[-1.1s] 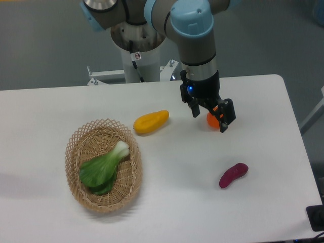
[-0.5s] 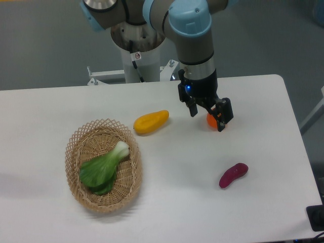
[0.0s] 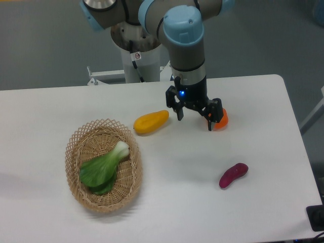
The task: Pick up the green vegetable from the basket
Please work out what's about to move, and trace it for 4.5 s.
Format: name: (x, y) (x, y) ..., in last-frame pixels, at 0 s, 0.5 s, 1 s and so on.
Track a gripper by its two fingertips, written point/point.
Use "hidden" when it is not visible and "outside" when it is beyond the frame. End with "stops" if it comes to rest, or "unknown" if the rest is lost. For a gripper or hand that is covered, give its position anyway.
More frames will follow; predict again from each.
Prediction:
green bok choy: (103, 169) (103, 169) (103, 169) (103, 169) (103, 169) (103, 169) (103, 171) (107, 176) (145, 169) (193, 151)
gripper: (209, 128)/(180, 118) (193, 140)/(163, 134) (156, 147)/(130, 137) (133, 154)/(112, 139) (125, 155)/(106, 139) (121, 158)/(112, 150) (120, 158)/(113, 153) (124, 161)/(117, 156) (164, 154)/(156, 149) (211, 135)/(203, 130)

